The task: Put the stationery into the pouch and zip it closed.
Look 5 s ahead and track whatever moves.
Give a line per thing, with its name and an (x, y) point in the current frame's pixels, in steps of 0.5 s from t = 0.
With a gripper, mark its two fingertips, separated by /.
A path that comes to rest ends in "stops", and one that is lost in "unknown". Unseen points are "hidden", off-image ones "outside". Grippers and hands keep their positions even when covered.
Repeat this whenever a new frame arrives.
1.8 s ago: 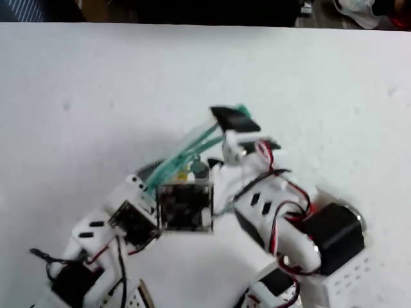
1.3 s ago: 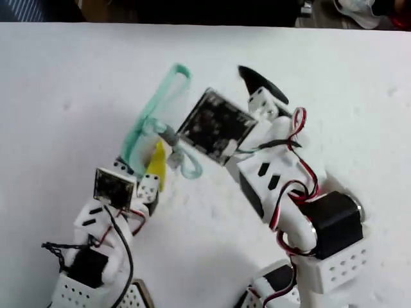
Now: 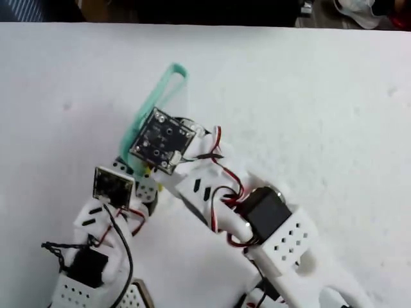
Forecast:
clear zip pouch with teal trim: (160, 128) (161, 139) (162, 143) (162, 145) (163, 146) (164, 145) (165, 145) (167, 144) stops
left gripper: (148, 140)/(159, 141) (147, 145)/(167, 153) (146, 149)/(165, 156) (146, 152)/(160, 156) (148, 154)/(158, 156) (151, 154)/(160, 155) (154, 154)/(163, 155) (159, 156)/(167, 158) (160, 156)/(167, 159) stops
right gripper: (156, 130)/(161, 122) (162, 131)/(168, 125) (158, 126)/(164, 118) (152, 118)/(157, 109) (154, 107)/(159, 98) (168, 92)/(174, 84) (183, 79)/(190, 73) (198, 79)/(203, 73) (200, 76)/(208, 70) (215, 71)/(231, 65) (216, 79)/(241, 74)

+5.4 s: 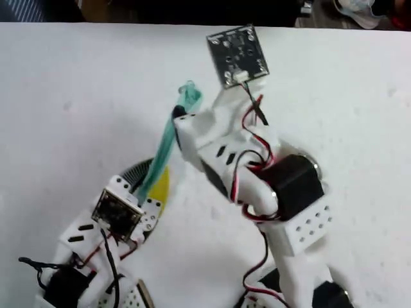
clear zip pouch with teal trim: (168, 144) (167, 144) (163, 134) (159, 123) (167, 120) (195, 130) (200, 138) (199, 141) stops
left gripper: (161, 158)/(168, 162) (161, 158)/(169, 162) (134, 155)/(155, 155) (108, 152)/(142, 148) (93, 148)/(134, 142) (94, 142)/(134, 135) (95, 140)/(134, 134) (99, 140)/(137, 135) (102, 140)/(141, 136) (102, 137)/(141, 135) (90, 142)/(133, 141)
right gripper: (178, 106)/(216, 103) (160, 121)/(191, 114) (167, 111)/(191, 106) (175, 102)/(190, 99) (192, 98)/(202, 96) (225, 103)/(233, 102) (238, 118)/(246, 117) (241, 127)/(250, 125) (239, 127)/(254, 126) (241, 128)/(263, 127) (257, 140)/(289, 138)

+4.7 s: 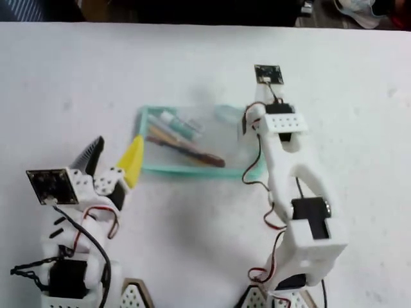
left gripper: (101, 136)/(141, 134) (83, 146)/(128, 146) (64, 157)/(115, 157) (52, 164)/(107, 166) (70, 162)/(120, 166) (94, 168)/(132, 175) (118, 179)/(143, 184) (122, 190)/(141, 195) (121, 200)/(136, 205) (120, 210)/(131, 216) (119, 212)/(130, 218)
right gripper: (243, 128)/(268, 127) (266, 148)/(304, 146) (289, 167)/(339, 165) (305, 180)/(364, 177) (293, 166)/(347, 165) (277, 164)/(322, 164) (261, 172)/(297, 174) (258, 184)/(287, 185) (258, 196)/(279, 197) (258, 209)/(272, 209) (258, 211)/(269, 211)

